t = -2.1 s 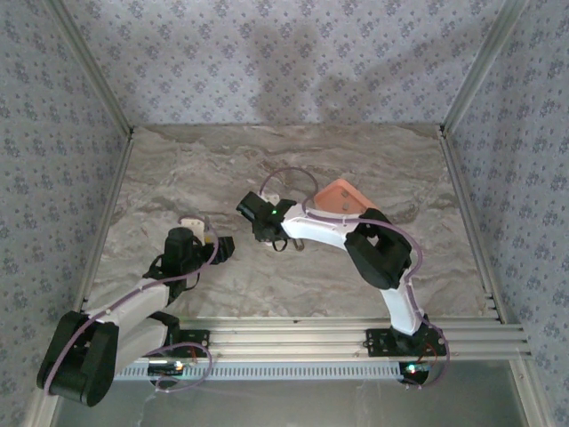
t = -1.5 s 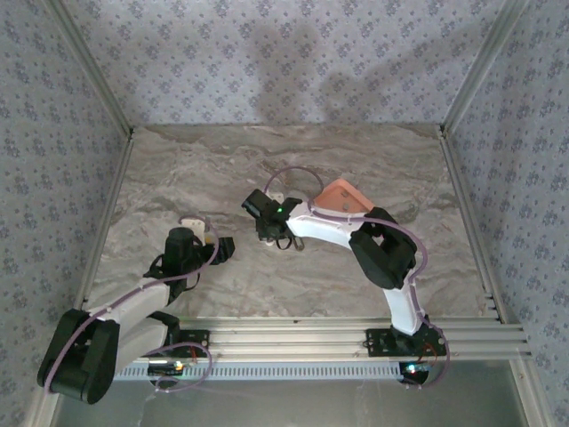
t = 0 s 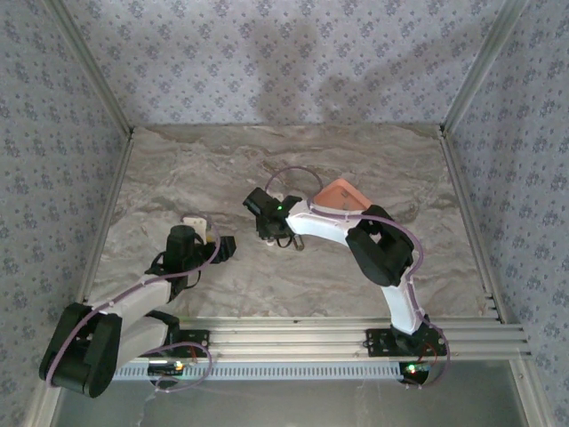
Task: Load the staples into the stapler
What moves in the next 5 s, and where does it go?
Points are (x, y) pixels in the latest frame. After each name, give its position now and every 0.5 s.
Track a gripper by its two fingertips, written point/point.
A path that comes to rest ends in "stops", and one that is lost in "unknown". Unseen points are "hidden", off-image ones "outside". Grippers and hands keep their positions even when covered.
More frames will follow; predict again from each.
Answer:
robot's left gripper: (212, 239)/(232, 239) (212, 239)/(232, 238) (212, 239)/(232, 238) (212, 239)/(232, 238) (212, 239)/(232, 239) (212, 240)/(232, 239) (212, 239)/(232, 238) (214, 237)/(234, 236) (217, 234)/(236, 233) (230, 225)/(247, 225) (259, 226)/(274, 225)
robot's right gripper: (268, 230)/(276, 230) (266, 234)/(274, 233) (267, 236)/(274, 235) (269, 235)/(272, 234) (267, 234)/(274, 232) (270, 231)/(272, 231) (270, 233)/(271, 233) (268, 226)/(271, 226) (270, 233)/(272, 233) (275, 219)/(281, 219) (308, 219)/(314, 219)

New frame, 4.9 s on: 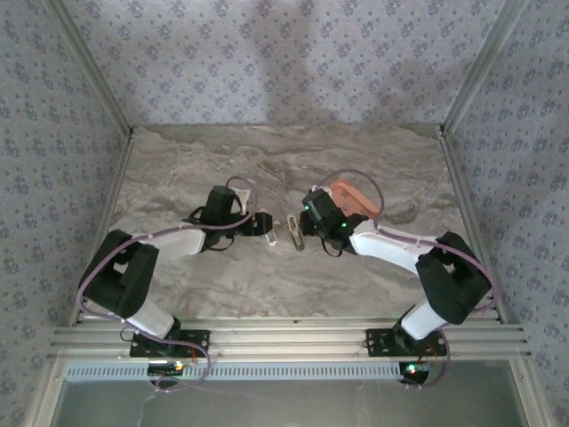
robot's left gripper: (257, 222)/(272, 222) (257, 216)/(274, 216) (263, 210)/(277, 212) (271, 210)/(281, 214) (275, 213)/(284, 218) (279, 225)/(285, 228) (285, 235)/(285, 235) (280, 225)/(288, 229) (292, 214)/(301, 218) (300, 223)/(306, 227) (302, 237)/(306, 240)
robot's right gripper: (305, 218)/(311, 219) (316, 220)/(322, 220) (318, 219)/(324, 219) (318, 220)/(324, 219) (317, 221)/(322, 221) (315, 220)/(320, 220) (315, 220)/(320, 220) (315, 220)/(320, 220) (320, 223)/(327, 223) stops

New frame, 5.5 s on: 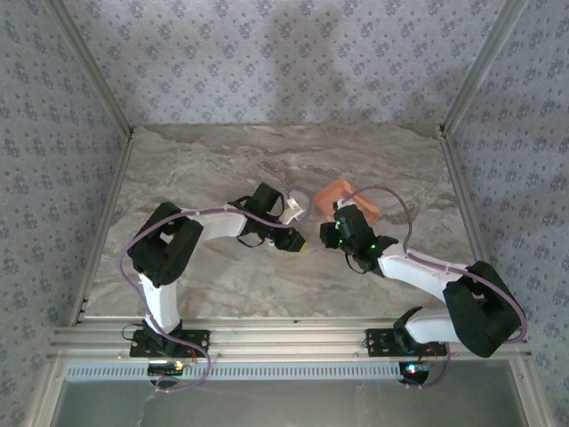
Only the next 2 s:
robot's left gripper: (303, 245)/(306, 248) (297, 229)/(305, 237) (189, 196)/(221, 198) (163, 210)/(194, 207) (153, 207)/(183, 201)
robot's right gripper: (324, 228)/(330, 228) (328, 224)/(340, 224) (371, 209)/(402, 217) (378, 211)/(409, 213) (380, 204)/(410, 206)

